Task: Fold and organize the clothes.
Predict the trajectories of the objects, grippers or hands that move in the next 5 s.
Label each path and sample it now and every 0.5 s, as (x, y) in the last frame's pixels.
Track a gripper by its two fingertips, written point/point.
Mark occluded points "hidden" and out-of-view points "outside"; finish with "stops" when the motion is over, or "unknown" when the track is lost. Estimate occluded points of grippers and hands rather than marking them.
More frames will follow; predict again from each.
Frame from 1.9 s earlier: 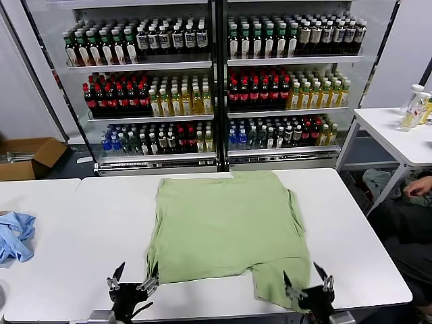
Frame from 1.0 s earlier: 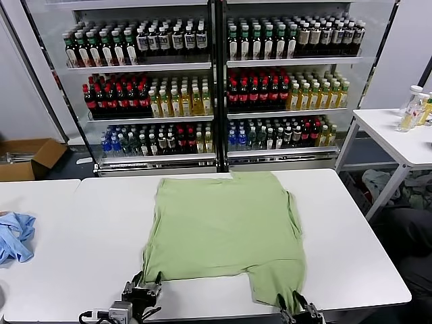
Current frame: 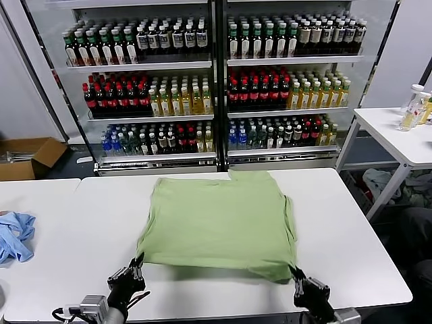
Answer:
light green shirt: (220, 225) (221, 216) (221, 210) (220, 207) (220, 206) (221, 206) (222, 206) (222, 207) (221, 209) (223, 218) (226, 237)
robot's left gripper: (142, 252)/(144, 252) (147, 239)/(149, 239) (153, 228)/(155, 228) (153, 213)/(155, 214) (153, 205)/(160, 206) (144, 213)/(166, 213) (145, 221)/(170, 221) (152, 225)/(164, 225) (155, 227)/(157, 227) (155, 238)/(157, 238) (151, 259)/(154, 259)
robot's right gripper: (292, 257)/(290, 257) (292, 222)/(290, 222) (289, 196)/(287, 197) (286, 191)/(284, 191) (285, 191)/(278, 194) (297, 208)/(275, 216) (300, 224)/(276, 231) (291, 230)/(276, 234) (288, 233)/(286, 234) (294, 249)/(292, 249) (305, 272)/(303, 273)

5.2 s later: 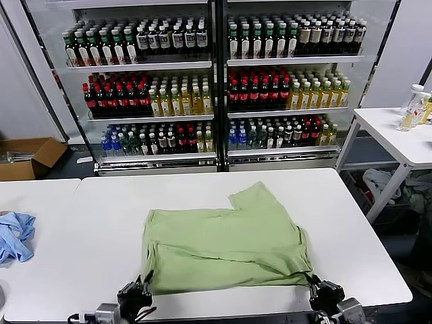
light green shirt: (227, 246) (227, 246) (227, 246) (226, 246) (226, 246) (222, 243) (221, 242) (221, 239) (223, 242) (224, 247) (224, 254)
robot's left gripper: (148, 270)/(153, 270) (128, 260)/(151, 261) (128, 233)/(155, 234) (139, 218)/(164, 219) (141, 213)/(164, 214) (148, 214)/(158, 214) (153, 212)/(155, 212) (152, 205)/(154, 205) (154, 210)/(155, 210) (154, 230)/(156, 230) (152, 238)/(162, 239)
robot's right gripper: (311, 273)/(305, 275) (319, 243)/(296, 250) (304, 206)/(278, 210) (285, 188)/(262, 191) (276, 191)/(255, 194) (266, 194)/(255, 196) (260, 193)/(259, 193) (264, 184)/(263, 184) (279, 192)/(277, 192) (286, 221)/(285, 221) (289, 231)/(280, 234)

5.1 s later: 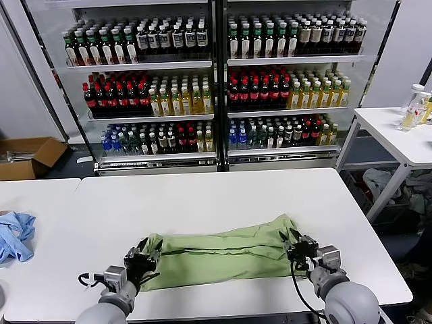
light green shirt: (224, 256) (223, 256) (222, 256) (219, 256) (198, 253) (157, 247) (172, 246) (185, 246) (187, 247) stops
robot's left gripper: (149, 238)/(162, 239) (134, 248)/(162, 248) (138, 252)/(159, 251) (148, 251)/(152, 251) (136, 244)/(138, 244) (84, 222)/(86, 221) (138, 216)/(139, 215) (181, 219)/(182, 219) (200, 226)/(208, 223) (176, 220)/(197, 217) (141, 231)/(166, 230)
robot's right gripper: (292, 231)/(279, 235) (300, 237)/(273, 245) (301, 239)/(274, 246) (303, 239)/(276, 246) (307, 236)/(280, 243) (307, 236)/(280, 242) (309, 237)/(281, 244) (309, 237)/(282, 244) (310, 236)/(283, 243) stops

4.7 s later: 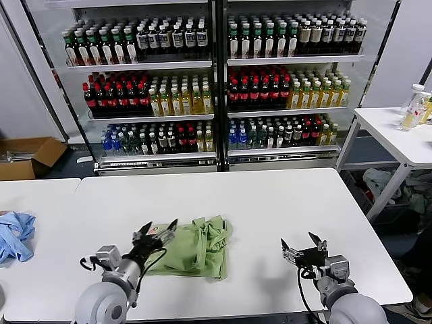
light green shirt: (187, 249) (189, 249) (191, 249) (192, 249) (184, 245) (122, 224) (97, 217) (116, 228) (142, 232) (153, 232) (153, 232)
robot's left gripper: (155, 221)/(178, 219) (141, 236)/(165, 235) (147, 246)/(167, 241) (159, 240)/(166, 237) (160, 232)/(161, 231) (105, 209)/(106, 208) (78, 187)/(80, 187) (138, 217)/(139, 218) (183, 218)/(187, 220) (196, 212)/(215, 217) (137, 205)/(164, 205)
robot's right gripper: (309, 235)/(282, 241) (312, 236)/(284, 241) (312, 236)/(285, 241) (314, 237)/(286, 242) (315, 237)/(287, 242) (313, 235)/(285, 240) (313, 234)/(284, 240) (312, 235)/(284, 240) (312, 233)/(284, 238) (301, 230)/(274, 235) (247, 214)/(222, 218)

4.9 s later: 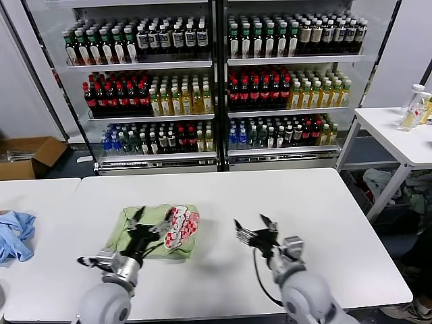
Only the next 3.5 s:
light green shirt: (153, 232) (153, 232) (154, 232) (184, 222) (214, 213) (228, 209) stops
robot's left gripper: (149, 205)/(175, 206) (112, 210)/(140, 208) (104, 214)/(133, 210) (103, 216)/(132, 212) (107, 215)/(136, 211) (109, 216)/(138, 213) (110, 218)/(139, 216) (113, 223)/(143, 222)
robot's right gripper: (259, 217)/(233, 222) (211, 209)/(186, 212) (196, 216)/(181, 217) (205, 215)/(203, 215) (242, 203)/(240, 204) (266, 187)/(259, 191) (292, 191)/(269, 198) (308, 206)/(280, 211)

